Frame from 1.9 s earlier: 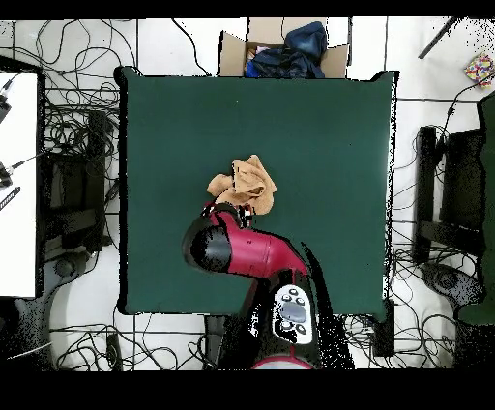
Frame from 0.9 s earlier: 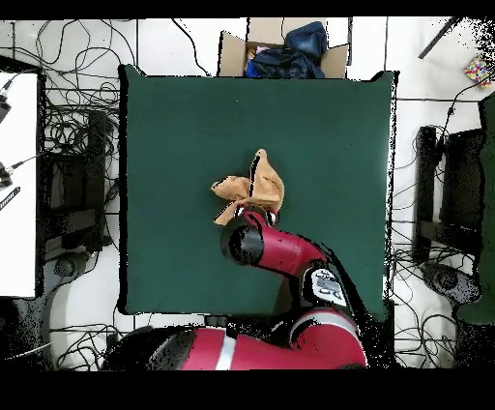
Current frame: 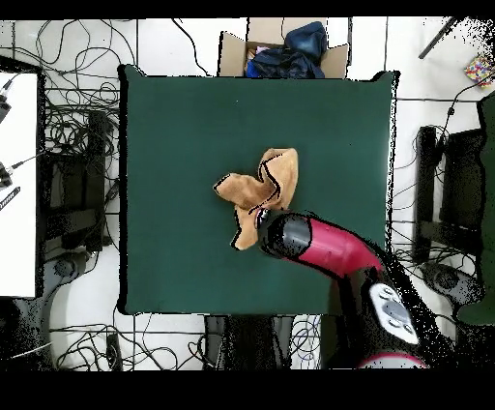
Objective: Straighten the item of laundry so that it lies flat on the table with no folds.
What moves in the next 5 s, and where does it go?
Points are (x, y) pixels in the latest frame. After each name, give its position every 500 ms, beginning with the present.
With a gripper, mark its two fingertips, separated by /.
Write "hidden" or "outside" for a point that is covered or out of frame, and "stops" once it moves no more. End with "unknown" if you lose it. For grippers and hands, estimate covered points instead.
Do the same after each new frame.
tan towel: (263, 196) (292, 220) (301, 223) stops
gripper: (276, 218)/(276, 218) (327, 230)/(327, 230) (367, 229)/(367, 229) (336, 219)/(336, 219) (311, 199)/(313, 199) (298, 201)/(314, 200) (276, 197)/(290, 196) (271, 207)/(285, 206) (284, 204)/(298, 203) (303, 210)/(316, 211) (300, 214)/(312, 215)

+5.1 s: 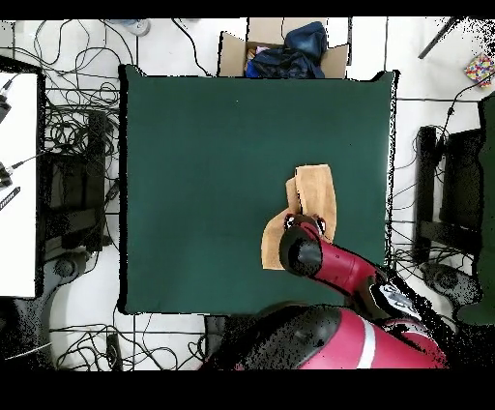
tan towel: (302, 224) (295, 221) (280, 217) (306, 226) (336, 231) (349, 221) (332, 204) (303, 195) (294, 192) stops
gripper: (300, 214)/(312, 215) (298, 212)/(298, 212) (269, 206)/(269, 206) (303, 220)/(303, 220) (355, 236)/(355, 236) (369, 227)/(369, 227) (343, 203)/(343, 203) (315, 202)/(333, 202) (316, 201)/(334, 202) (313, 185)/(329, 186) (304, 182)/(319, 183)

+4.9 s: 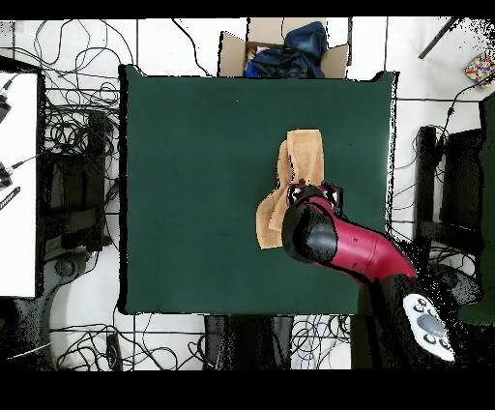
gripper: (306, 181)/(321, 182) (296, 190)/(310, 191) (290, 199)/(303, 199) (289, 200)/(295, 201) (289, 198)/(289, 198) (287, 193)/(294, 194) (278, 191)/(292, 192) (272, 194)/(286, 195) (273, 194)/(286, 195) (278, 198)/(292, 198) (282, 198)/(295, 199)

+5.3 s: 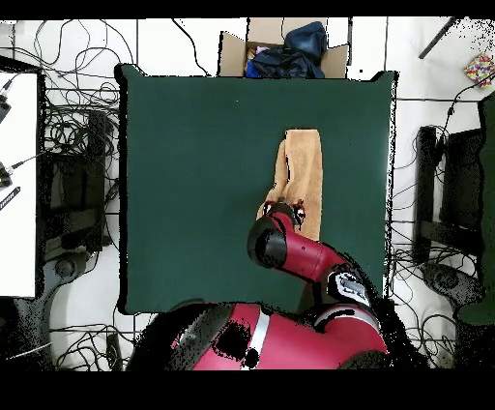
gripper: (284, 200)/(298, 201) (288, 199)/(301, 201) (287, 198)/(301, 200) (281, 196)/(295, 198) (276, 191)/(289, 193) (272, 188)/(285, 190) (272, 186)/(285, 189) (272, 186)/(285, 189) (272, 186)/(285, 188) (275, 185)/(288, 188) (285, 183)/(299, 186)

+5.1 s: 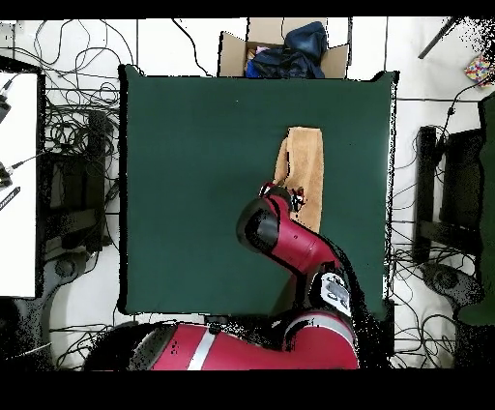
tan towel: (292, 190) (292, 190) (292, 189) (292, 188) (292, 186) (290, 186) (291, 192) (308, 214) (339, 239) (362, 234) (320, 215)
gripper: (285, 183)/(299, 186) (287, 190)/(300, 194) (286, 187)/(299, 191) (286, 184)/(299, 188) (285, 181)/(297, 185) (288, 181)/(288, 181) (287, 188)/(287, 188) (314, 212)/(315, 212) (349, 246)/(349, 246) (370, 238)/(371, 239) (325, 216)/(326, 216)

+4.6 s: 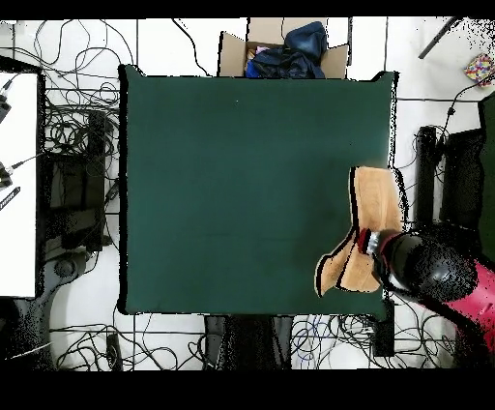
tan towel: (364, 232) (315, 214) (278, 208) (265, 207) (265, 207) (265, 207) (265, 207) (265, 206) (266, 205) (269, 205) (282, 208)
gripper: (370, 236)/(370, 236) (315, 214)/(315, 214) (270, 215)/(286, 216) (289, 216)/(305, 219) (277, 205)/(291, 207) (257, 207)/(271, 209) (252, 196)/(265, 198) (253, 195)/(265, 197) (262, 194)/(262, 194) (266, 195)/(266, 195) (287, 200)/(287, 200)

